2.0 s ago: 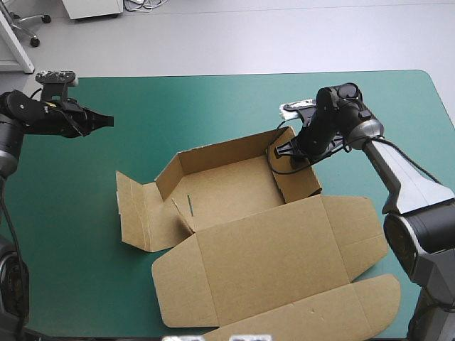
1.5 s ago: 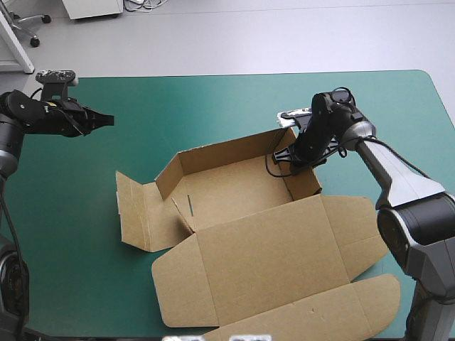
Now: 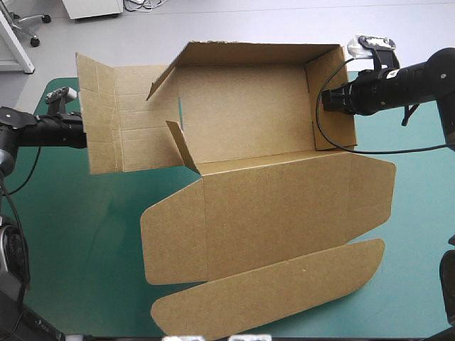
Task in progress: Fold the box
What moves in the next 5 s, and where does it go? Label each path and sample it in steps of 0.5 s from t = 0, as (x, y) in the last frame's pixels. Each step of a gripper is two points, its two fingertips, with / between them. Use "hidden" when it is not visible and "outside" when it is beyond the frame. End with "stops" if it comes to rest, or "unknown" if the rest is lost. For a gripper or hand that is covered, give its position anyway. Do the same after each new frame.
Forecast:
brown cardboard box: (247, 178) (240, 181) (259, 194) (269, 205) (272, 208) (276, 211) (279, 214) (275, 213) (263, 213) (249, 212) (241, 212)
left gripper: (119, 131)/(119, 136) (150, 133)/(150, 137) (177, 132)/(177, 136) (185, 130)/(185, 135) (189, 131)/(189, 135) (196, 134)/(196, 138) (202, 137)/(202, 141) (201, 136)/(201, 140) (195, 134)/(195, 138) (188, 132)/(188, 136) (174, 131)/(174, 135)
right gripper: (325, 105)/(330, 104) (318, 104)/(323, 104) (313, 113)/(318, 113) (307, 121)/(313, 120) (307, 124)/(313, 124) (307, 126)/(313, 125) (307, 127)/(313, 126) (305, 128)/(311, 126) (297, 130)/(303, 129) (289, 132)/(295, 131) (280, 132)/(286, 131)

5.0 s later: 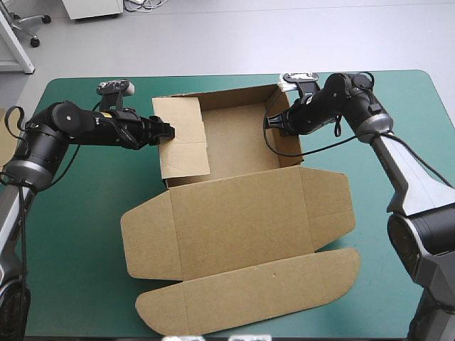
brown cardboard box: (241, 212) (237, 210) (233, 208) (229, 208) (229, 216) (232, 227) (234, 232) (234, 236) stops
left gripper: (174, 131)/(174, 135) (172, 133)/(167, 136) (169, 135)/(161, 136) (169, 138)/(158, 138) (172, 146)/(162, 146) (172, 156)/(164, 156) (173, 162)/(165, 162) (176, 169)/(169, 169) (177, 170)/(170, 170) (179, 169)/(169, 169) (185, 163)/(168, 163)
right gripper: (280, 132)/(286, 131) (279, 131)/(285, 130) (278, 129)/(284, 129) (279, 131)/(285, 131) (281, 142)/(287, 141) (283, 153)/(290, 152) (283, 159)/(290, 158) (282, 166)/(289, 165) (282, 167)/(289, 166) (281, 167)/(290, 166) (275, 161)/(291, 159)

